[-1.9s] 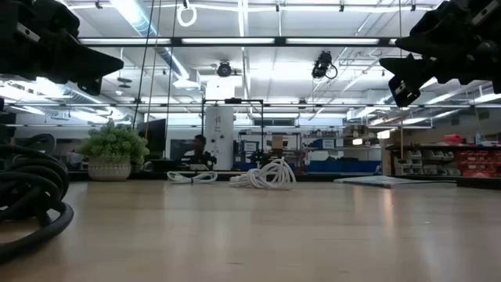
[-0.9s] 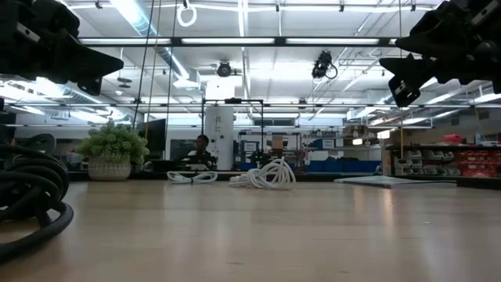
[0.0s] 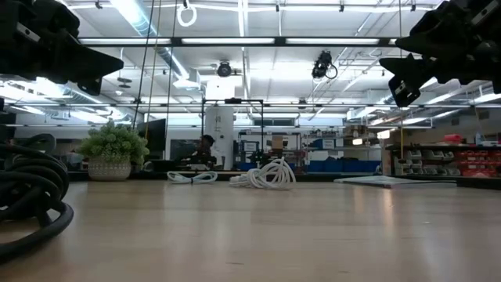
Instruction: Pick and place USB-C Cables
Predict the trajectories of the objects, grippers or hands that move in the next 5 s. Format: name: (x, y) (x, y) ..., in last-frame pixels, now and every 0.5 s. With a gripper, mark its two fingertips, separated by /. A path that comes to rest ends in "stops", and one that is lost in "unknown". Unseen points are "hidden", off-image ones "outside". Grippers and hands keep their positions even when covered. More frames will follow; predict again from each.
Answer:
thick black coiled cable: (31, 202) (31, 202) (31, 202) (31, 202) (31, 202) (31, 202) (31, 202) (27, 193) (30, 165) (56, 90) hidden
robot's left gripper: (122, 63)/(121, 62) (122, 59)/(121, 57) (101, 25)/(99, 23) (48, 36)/(33, 27) (84, 64)/(32, 41) (97, 79)/(22, 56) (94, 149)/(0, 147) (56, 194)/outside (58, 192)/(17, 195) (75, 45)/(53, 37) outside

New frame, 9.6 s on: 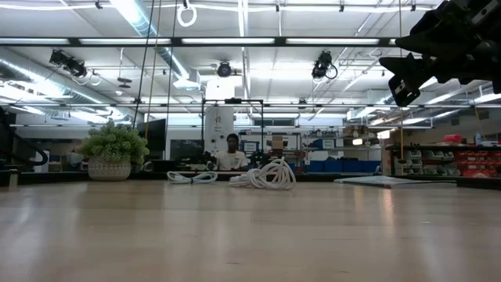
large white coiled cable: (265, 175) (265, 175) (263, 175) (262, 175) (260, 175) (261, 166) (228, 88) hidden hidden hidden hidden
robot's left gripper: outside outside (175, 124)/(170, 126) (260, 141)/(260, 147) (261, 176)/(253, 183) (256, 174)/(254, 175) (232, 94)/(228, 92) outside outside outside outside

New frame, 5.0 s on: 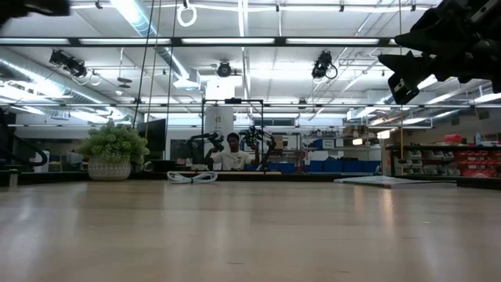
small white cable with black tie: (192, 178) (192, 178) (192, 178) (192, 178) (192, 174) (192, 170) (164, 126) (137, 83) hidden hidden hidden
robot's left gripper: outside (110, 126)/(90, 130) (187, 139)/(185, 143) (196, 159)/(200, 162) (193, 180)/(195, 183) (193, 181)/(193, 181) (192, 141)/(190, 140) (60, 72)/(50, 63) outside outside outside

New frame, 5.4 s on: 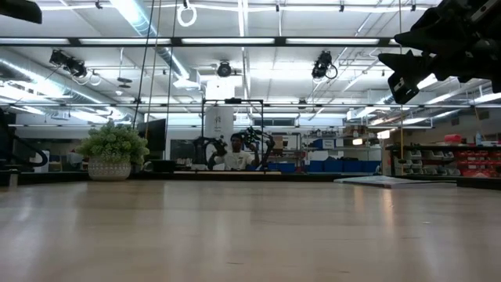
robot's left gripper: outside (22, 86)/(3, 86) (242, 46)/(241, 47) (274, 15)/(274, 15) (247, 39)/(246, 39) outside outside (187, 9)/(184, 2) (186, 9)/(183, 3) (185, 8)/(180, 1) outside
robot's right gripper: (393, 40)/(379, 57) (393, 40)/(379, 57) (393, 40)/(379, 57) (393, 21)/(379, 39) outside/(372, 23) (406, 67)/(409, 89) outside outside outside outside (483, 130)/(479, 135)

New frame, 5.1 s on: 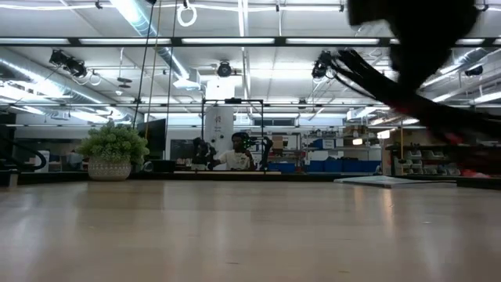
black cable with red tie: (419, 108) hidden hidden hidden hidden hidden (102, 25) hidden hidden hidden hidden
robot's left gripper: outside outside outside outside outside outside (122, 29)/(119, 25) outside outside outside outside
robot's right gripper: (420, 111)/(418, 116) outside outside outside outside outside outside/(302, 5) outside/(302, 11) outside/(297, 5) stops

